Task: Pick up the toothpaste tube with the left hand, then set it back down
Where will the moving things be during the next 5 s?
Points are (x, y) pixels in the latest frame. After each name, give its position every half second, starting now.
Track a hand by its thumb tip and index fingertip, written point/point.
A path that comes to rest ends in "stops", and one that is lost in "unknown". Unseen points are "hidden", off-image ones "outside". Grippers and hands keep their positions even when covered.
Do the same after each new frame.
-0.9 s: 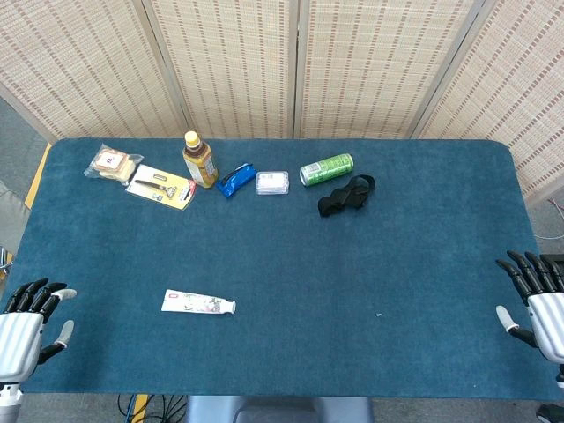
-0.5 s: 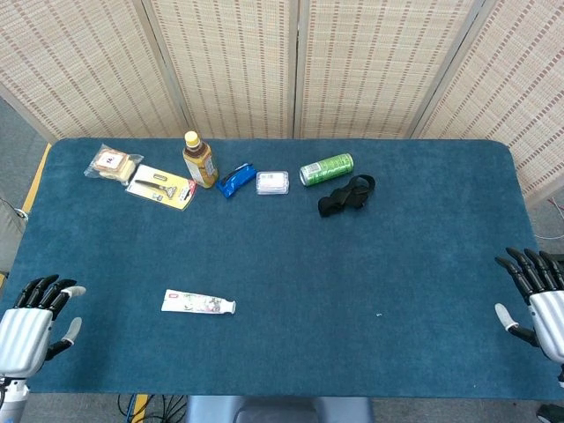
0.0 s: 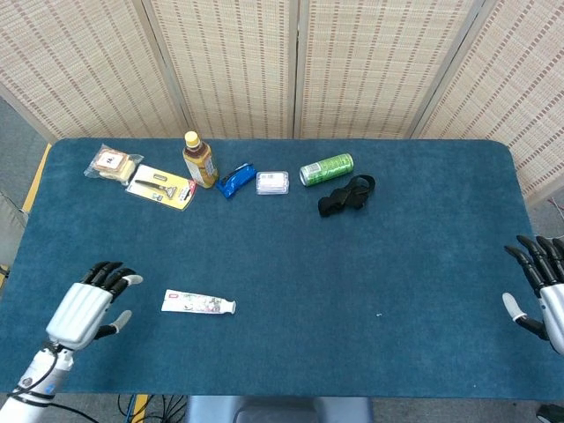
white toothpaste tube: (197, 302) (197, 302) (197, 302) (197, 302) (197, 302) (197, 302) (197, 304) (188, 303) (186, 294) (198, 285) (216, 283)
left robot hand: (130, 312)/(142, 278) (173, 313)/(189, 283) (182, 315)/(196, 287) (196, 319)/(208, 293) (203, 316)/(212, 293) (206, 316)/(216, 295) (206, 316)/(213, 297) (197, 310)/(201, 295) (193, 299)/(196, 284) (205, 290)/(207, 276) (224, 287)/(226, 273)
right robot hand: (505, 294)/(504, 247) (507, 292)/(507, 244) (511, 294)/(512, 246) (513, 296)/(513, 248) (517, 297)/(518, 249) (520, 299)/(522, 250) (522, 300)/(524, 251) (508, 300)/(505, 252) (442, 307)/(425, 263) (373, 314)/(344, 277) (324, 316)/(290, 283)

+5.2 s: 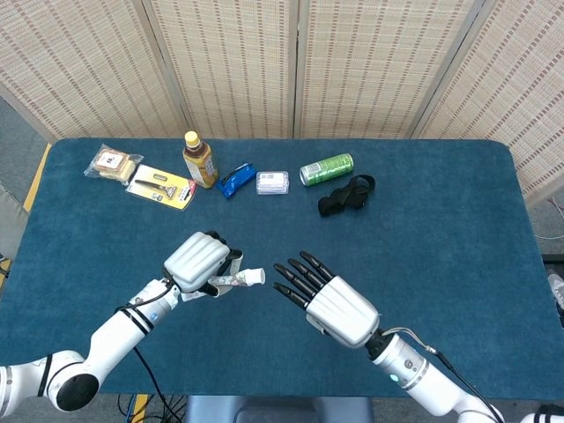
white toothpaste tube: (223, 283) (225, 284) (224, 285) (222, 286) (222, 288) (220, 290) (208, 282) (185, 268) (173, 263) (182, 265) (182, 265)
left robot hand: (231, 286)/(234, 272) (235, 287)/(237, 274) (236, 288)/(238, 274) (235, 289)/(236, 274) (235, 292)/(237, 277) (235, 293)/(236, 280) (218, 286)/(220, 273) (189, 274)/(192, 261) (165, 266)/(174, 246) (153, 263)/(170, 226) (82, 282)/(83, 238)
right robot hand: (308, 316)/(273, 285) (296, 313)/(262, 283) (295, 310)/(261, 279) (298, 305)/(266, 275) (300, 301)/(270, 271) (301, 300)/(270, 268) (325, 295)/(295, 260) (366, 286)/(340, 248) (395, 283)/(372, 243) (429, 278)/(412, 234) (470, 286)/(463, 234)

